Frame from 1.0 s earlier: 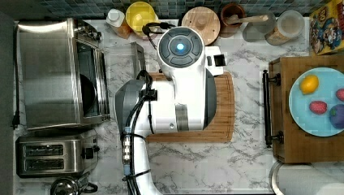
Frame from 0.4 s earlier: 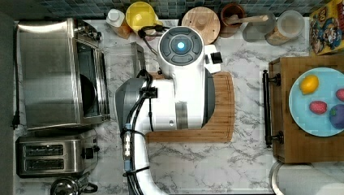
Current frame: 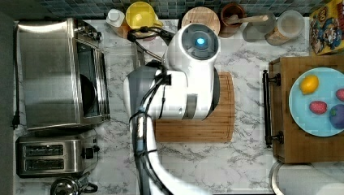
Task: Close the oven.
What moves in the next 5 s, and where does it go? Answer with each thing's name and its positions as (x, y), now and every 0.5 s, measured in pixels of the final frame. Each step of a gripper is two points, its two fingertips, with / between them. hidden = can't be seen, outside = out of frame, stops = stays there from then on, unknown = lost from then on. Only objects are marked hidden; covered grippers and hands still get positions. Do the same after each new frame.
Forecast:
gripper: (170, 76)/(165, 74) (166, 80)/(162, 80) (155, 82)/(151, 83) (155, 72)/(151, 73) (164, 66)/(160, 67) (164, 80)/(161, 80) (155, 83)/(152, 82) (153, 84)/(149, 83) (149, 85)/(145, 85) stops

